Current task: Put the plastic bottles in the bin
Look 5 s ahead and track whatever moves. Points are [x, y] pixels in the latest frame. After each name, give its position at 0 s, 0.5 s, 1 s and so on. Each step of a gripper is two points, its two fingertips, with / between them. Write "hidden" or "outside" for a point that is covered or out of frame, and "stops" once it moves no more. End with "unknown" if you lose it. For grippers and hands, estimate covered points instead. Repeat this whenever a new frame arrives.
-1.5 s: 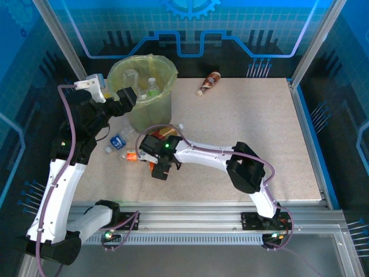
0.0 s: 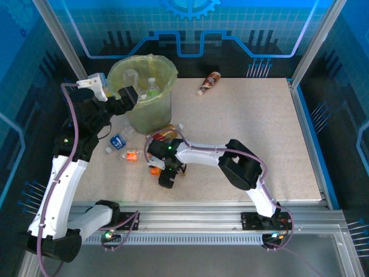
bottle with wide orange label: [167, 169] [166, 164] [167, 156] [194, 126] [205, 116] [207, 114] [205, 113] [201, 109] [182, 95] [162, 81] [150, 72]
robot's left gripper: [111, 94]/[132, 88] [111, 93]/[132, 87] [114, 93]/[134, 87] [139, 91]/[153, 88] [186, 106]/[194, 108] [203, 109]/[208, 114] [208, 109]/[211, 112] [203, 102]/[206, 105] [153, 57]/[161, 58] [133, 57]/[141, 51] [137, 66]/[143, 58]
robot's right gripper: [168, 183]/[174, 165] [172, 179]/[175, 170] [173, 167]/[178, 157] [196, 136]/[204, 129] [201, 131]/[209, 124] [199, 130]/[207, 123] [196, 130]/[204, 123] [193, 133]/[208, 121] [197, 131]/[214, 121] [197, 129]/[215, 121] [195, 129]/[214, 121]

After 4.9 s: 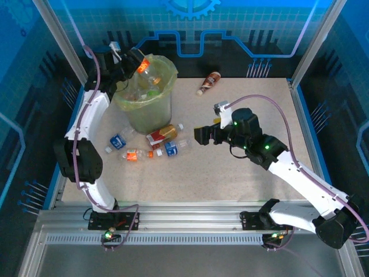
bottle with wide orange label: [147, 70] [161, 77] [162, 84] stops
clear bottle with blue label: [174, 148] [174, 148] [174, 148] [174, 148] [174, 148] [174, 148] [174, 148] [174, 149] [179, 148] [186, 109] [146, 69]
robot's left gripper: [137, 64]/[142, 56] [135, 72]/[145, 58] [125, 67]/[142, 57] [162, 106]/[181, 113] [177, 130]/[192, 144] [177, 138]/[189, 152] [176, 141]/[187, 153] [176, 143]/[186, 156] [181, 142]/[188, 150] [186, 99]/[197, 106] [142, 59]/[155, 60]
robot's right gripper: [196, 129]/[214, 122] [195, 128]/[213, 121] [199, 123]/[220, 120] [219, 123]/[240, 129] [227, 128]/[247, 136] [228, 129]/[248, 138] stops

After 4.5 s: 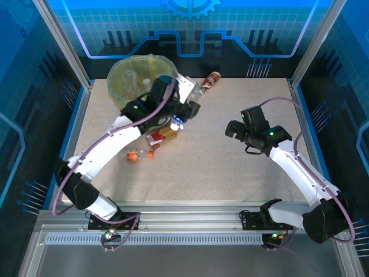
clear bottle with blue label: [186, 109] [146, 69] [140, 71] [142, 79] [140, 84] [138, 89] [136, 93] stops
robot's left gripper: [185, 98]/[196, 105] [142, 58]/[154, 60] [136, 61]/[147, 61] [137, 69]/[152, 69] [134, 67]/[155, 67] [124, 70]/[146, 68] [120, 86]/[141, 82] [125, 88]/[144, 83] [130, 90]/[148, 87] stops
robot's right gripper: [232, 130]/[252, 138] [230, 131]/[251, 138] [227, 131]/[248, 138] [225, 130]/[246, 137] [224, 129]/[246, 135] [218, 122]/[239, 127] [201, 100]/[220, 105] [196, 91]/[213, 97] [195, 91]/[211, 98] [199, 90]/[213, 98] [203, 91]/[212, 97]

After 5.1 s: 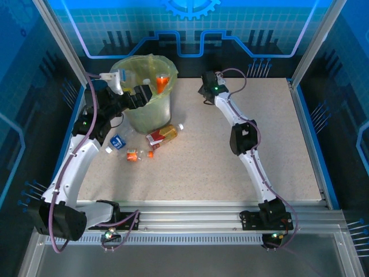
brown coffee bottle: [213, 84] [220, 87] [226, 91] [225, 82] [200, 61] [157, 52] [146, 63] [147, 78] [148, 81] stops
robot's left gripper: [131, 90]/[149, 87] [132, 91]/[149, 88] [130, 90]/[148, 87] [129, 92]/[146, 88] [121, 96]/[140, 90] [120, 101]/[138, 94] [120, 102]/[138, 95] [115, 105]/[133, 96] [107, 121]/[124, 110] [118, 155]/[129, 138] [128, 165]/[137, 146]
robot's right gripper: [204, 91]/[213, 97] [210, 92]/[217, 97] [222, 97]/[226, 100] [223, 97]/[229, 99] [197, 75]/[204, 76] [159, 72]/[165, 72] [149, 83]/[154, 82] [144, 82]/[158, 79] [155, 73]/[176, 68] [188, 98]/[210, 95] [199, 107]/[221, 106]

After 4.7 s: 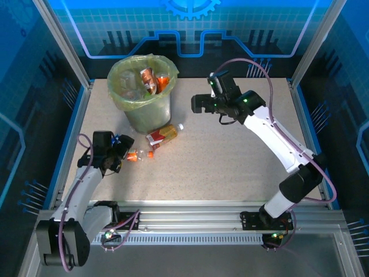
clear bottle with orange cap: [135, 155] [135, 155] [135, 155] [135, 156] [132, 153] [127, 144] [123, 111] [125, 72] [131, 68] [134, 79] [134, 82]
robot's left gripper: [122, 161]/[131, 143] [130, 164]/[137, 146] [129, 165]/[137, 147] [130, 163]/[136, 150] [128, 157]/[133, 147] [122, 148]/[127, 140] [120, 110]/[127, 105] [119, 64]/[127, 60] [126, 68]/[135, 65] [123, 75]/[140, 70] [101, 83]/[123, 79]
robot's right gripper: [196, 104]/[219, 103] [199, 108]/[221, 108] [202, 109]/[224, 110] [202, 109]/[224, 110] [203, 109]/[225, 111] [204, 109]/[226, 111] [204, 111]/[226, 113] [205, 113]/[226, 115] stops

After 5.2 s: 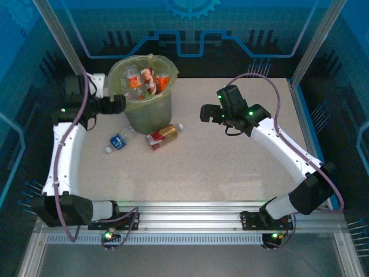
clear bottle with blue label: [121, 139] [121, 139] [121, 139] [119, 139] [112, 136] [105, 130] [109, 113] [117, 92] [125, 72] [127, 71] [131, 80]
robot's left gripper: [99, 100]/[121, 101] [110, 124]/[129, 128] [113, 133]/[131, 137] [110, 136]/[128, 139] [106, 139]/[118, 140] [100, 135]/[111, 134] [82, 113]/[94, 109] [91, 86]/[100, 79] [120, 71]/[128, 64] [123, 75]/[130, 66] [123, 85]/[136, 69]

